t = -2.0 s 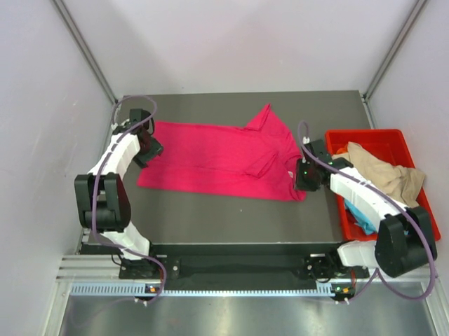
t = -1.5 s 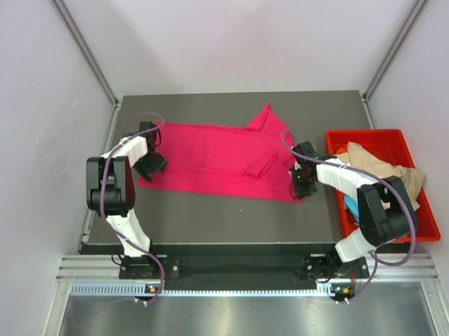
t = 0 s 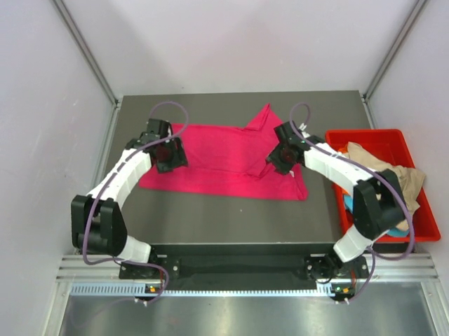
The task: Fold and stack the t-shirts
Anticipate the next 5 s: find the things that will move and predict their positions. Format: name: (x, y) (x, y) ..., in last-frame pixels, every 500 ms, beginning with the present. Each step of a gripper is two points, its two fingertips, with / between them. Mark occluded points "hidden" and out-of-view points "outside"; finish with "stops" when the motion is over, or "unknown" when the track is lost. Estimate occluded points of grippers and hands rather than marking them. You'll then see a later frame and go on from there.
robot's left gripper: (173, 170)/(187, 165) (174, 170)/(188, 165) (171, 169)/(186, 165) (170, 169)/(186, 164) (170, 169)/(186, 164) (202, 166)/(213, 163) (238, 175)/(246, 173) (246, 171)/(253, 169) (241, 164)/(252, 163) (241, 162)/(249, 163) (241, 162)/(241, 162)
robot's right gripper: (269, 163)/(275, 169) (261, 164)/(266, 169) (256, 166)/(260, 171) (246, 154)/(251, 159) (239, 147)/(245, 150) (275, 144)/(281, 147) (270, 154)/(275, 157) (267, 150)/(272, 154) (267, 147)/(271, 150) (269, 147)/(271, 149) (273, 148)/(273, 148)

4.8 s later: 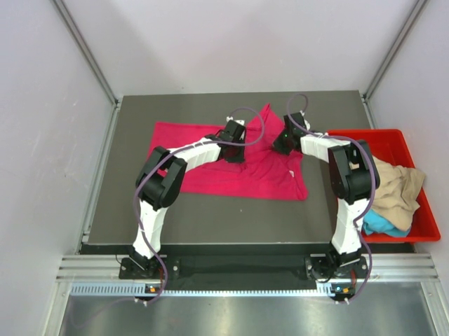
robot's left gripper: (242, 162)/(242, 162) (240, 161)/(240, 161) (237, 161)/(240, 160) (211, 148)/(220, 145) (160, 171)/(167, 165) (142, 189)/(145, 186) (139, 187)/(145, 180) (144, 189)/(148, 183) (144, 192)/(144, 192) (139, 188)/(143, 183) (148, 147)/(155, 139)
robot's right gripper: (272, 148)/(272, 148) (272, 143)/(274, 145) (270, 141)/(274, 144) (285, 150)/(291, 154) (294, 189)/(298, 192) (298, 191)/(302, 194) (302, 193)/(306, 196) (302, 193)/(307, 196) (306, 195)/(310, 198) (309, 192)/(315, 195) (293, 126)/(302, 130)

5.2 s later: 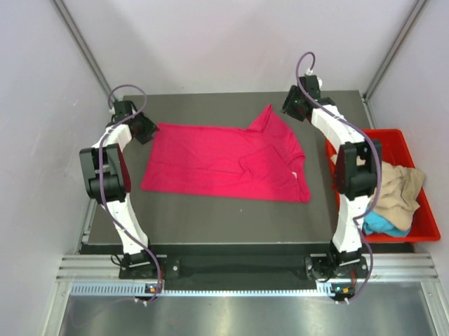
robot's left gripper: (153, 137)/(159, 130) (155, 129)/(161, 123) (155, 126)/(161, 121) (155, 129)/(159, 121) (157, 126)/(157, 119) (156, 125)/(156, 118) (163, 129)/(162, 122) (164, 127)/(164, 126) (165, 125)/(165, 125) (164, 129)/(164, 129) (157, 130)/(157, 130)
robot's right gripper: (282, 111)/(291, 115) (271, 104)/(280, 109) (269, 103)/(275, 108) (271, 105)/(271, 105) (271, 107)/(271, 107) (270, 109)/(270, 109) (271, 107)/(271, 107) (271, 109)/(271, 109) (276, 100)/(276, 100) (282, 109)/(282, 109) (282, 116)/(282, 116)

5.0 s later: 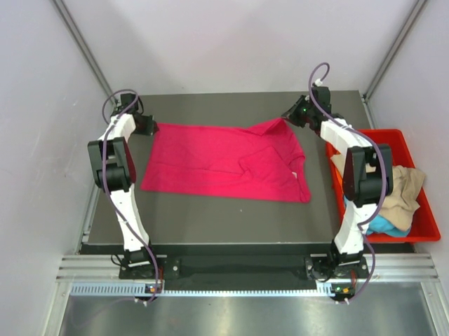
pink t-shirt: (229, 162) (228, 162) (228, 162) (228, 162) (228, 162) (228, 163) (228, 166) (229, 169) stops
robot's left gripper: (157, 130)/(157, 130) (157, 122)/(159, 113) (154, 119)/(159, 112) (155, 125)/(161, 120) (158, 125)/(160, 124) (158, 126)/(158, 126) (156, 126)/(156, 126) (155, 139)/(155, 139) (153, 155)/(153, 155) (152, 160)/(152, 160) (151, 162)/(151, 162)
robot's right gripper: (282, 116)/(282, 116) (280, 120)/(280, 120) (280, 120)/(280, 120) (280, 120)/(280, 120) (280, 120)/(280, 120) (285, 125)/(285, 125) (294, 125)/(294, 125) (297, 141)/(297, 141) (299, 158)/(299, 158) (297, 165)/(297, 165) (295, 179)/(295, 179)

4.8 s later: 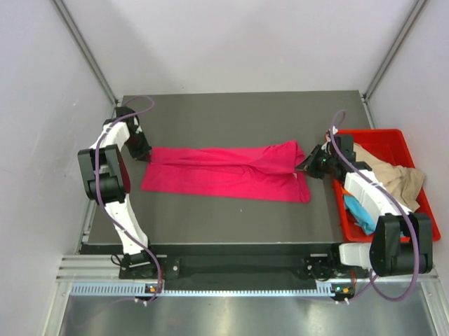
robot's left gripper: (151, 161)/(151, 161) (150, 162)/(150, 162) (149, 162)/(149, 162) (145, 160)/(148, 158) (152, 146)/(156, 143) (163, 156)/(166, 153) (162, 156)/(165, 153) (162, 156)/(165, 153) (157, 156)/(160, 153) (155, 156)/(159, 153) (153, 154)/(159, 150)
robot's right gripper: (297, 168)/(297, 168) (294, 182)/(294, 182) (295, 187)/(295, 187) (295, 192)/(296, 193) (294, 153)/(300, 155) (290, 149)/(295, 151) (291, 151)/(297, 152) (291, 151)/(295, 152) (298, 154)/(298, 154) (302, 168)/(302, 168) (301, 165)/(305, 167)

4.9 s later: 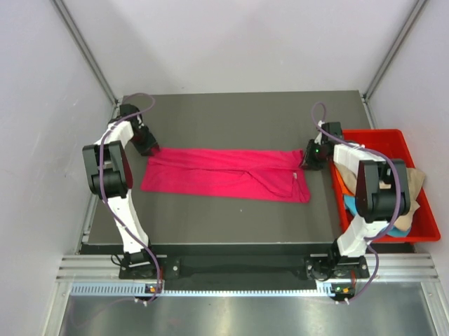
robot's left gripper: (154, 155)/(159, 151) (156, 141)/(162, 136) (171, 162)/(176, 158) (172, 161)/(176, 156) (171, 162)/(176, 157) (171, 162)/(176, 158) (171, 162)/(176, 158) (171, 162)/(175, 158) (171, 162)/(176, 158) (172, 163)/(177, 159) (206, 170)/(211, 167)
robot's right gripper: (301, 166)/(304, 167) (281, 156)/(285, 156) (258, 185)/(258, 184) (264, 187)/(265, 187) (266, 183)/(268, 182) (266, 177)/(268, 176) (265, 178)/(268, 175) (266, 175)/(266, 175) (264, 178)/(264, 178) (264, 174)/(264, 174) (264, 180)/(264, 180)

